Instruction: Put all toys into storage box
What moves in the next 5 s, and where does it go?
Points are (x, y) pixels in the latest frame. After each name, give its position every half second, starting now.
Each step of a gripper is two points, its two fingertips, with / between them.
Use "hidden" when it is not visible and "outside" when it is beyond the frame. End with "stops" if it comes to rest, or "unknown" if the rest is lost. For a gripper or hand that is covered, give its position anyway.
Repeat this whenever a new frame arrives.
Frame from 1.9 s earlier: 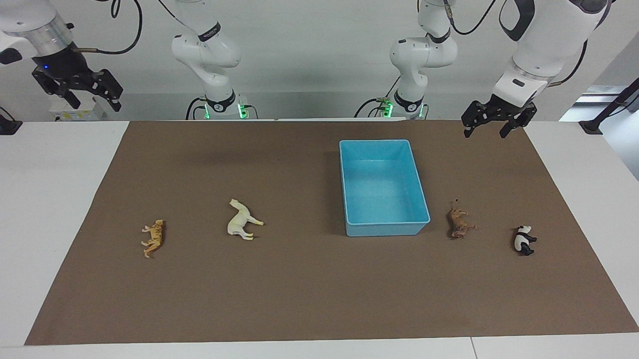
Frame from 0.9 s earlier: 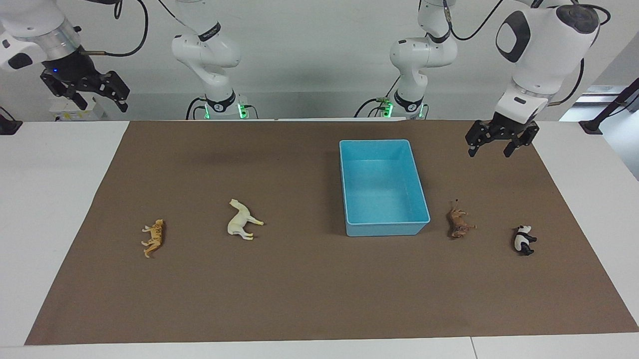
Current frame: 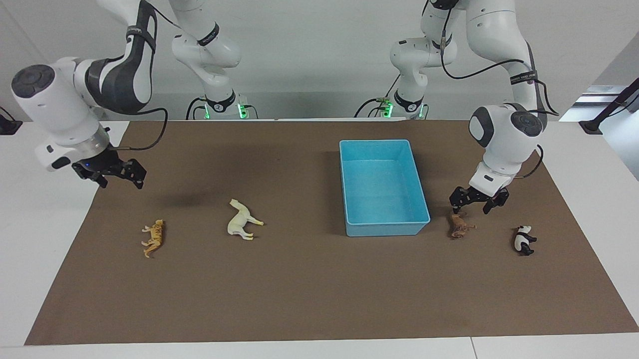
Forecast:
orange toy tiger: (154, 237) (154, 237) (154, 237) (153, 238) (147, 236) (132, 212) (221, 170) (358, 152) (377, 181) (381, 188) (382, 192)
brown toy lion: (459, 222) (459, 222) (460, 223) (466, 221) (448, 198) (391, 191) (359, 211) stops
robot's left gripper: (457, 214)/(485, 214) (452, 224)/(479, 224) (454, 230)/(472, 229) (462, 224)/(481, 223) (419, 191)/(439, 187) (392, 184)/(421, 177) (483, 197)/(516, 195) (526, 215)/(560, 217) (517, 226)/(550, 230) (509, 234)/(540, 239) (508, 240)/(540, 245)
robot's right gripper: (108, 198)/(141, 199) (125, 233)/(157, 229) (136, 241)/(166, 236) (149, 241)/(160, 239) (140, 236)/(151, 234) (136, 186)/(149, 185) (252, 159)/(264, 161) (359, 158)/(369, 159) (366, 171)/(389, 173) (299, 186)/(328, 199) (234, 212)/(261, 226)

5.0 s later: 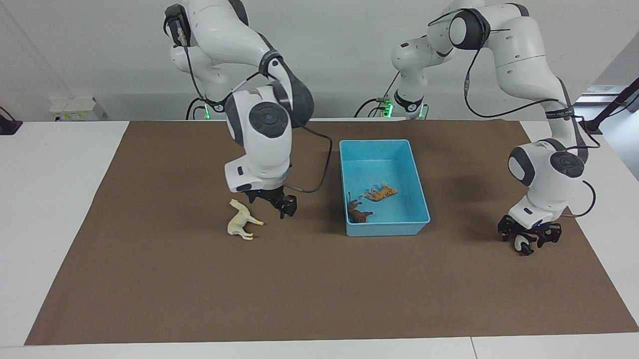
cream toy horse: (243, 220) (243, 220) (243, 220) (242, 221) (239, 217) (258, 194) (310, 174) (382, 176) (383, 196) stops
black and white toy panda: (524, 240) (522, 239) (526, 235) (506, 220) (403, 189) (396, 205) (391, 214) stops
robot's left gripper: (508, 240)/(540, 245) (511, 243)/(530, 246) (526, 237)/(528, 238) (483, 210)/(486, 209) (408, 192)/(414, 189) (418, 186)/(447, 175) (481, 174)/(513, 166) (497, 149)/(530, 143) (497, 149)/(527, 145) (498, 148)/(529, 144) (486, 144)/(518, 141)
robot's right gripper: (234, 212)/(261, 226) (218, 221)/(245, 227) (221, 222)/(247, 225) (227, 225)/(243, 227) (223, 216)/(236, 218) (227, 186)/(242, 188) (301, 163)/(316, 165) (374, 182)/(387, 181) (368, 177)/(397, 178) (306, 186)/(338, 195) (189, 212)/(222, 219)

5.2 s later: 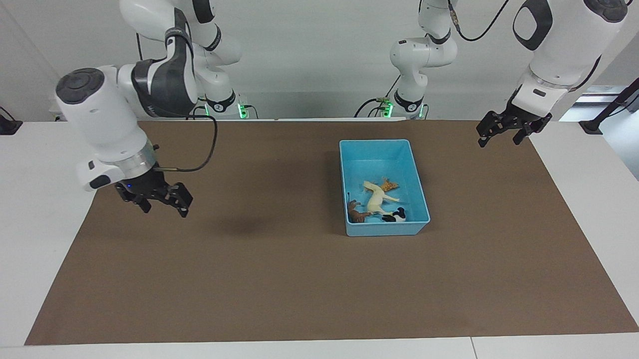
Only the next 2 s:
robot's right gripper: (152, 210)/(186, 215) (112, 170)/(150, 170) (117, 121)/(153, 121) (101, 121)/(139, 119) (95, 121)/(134, 121)

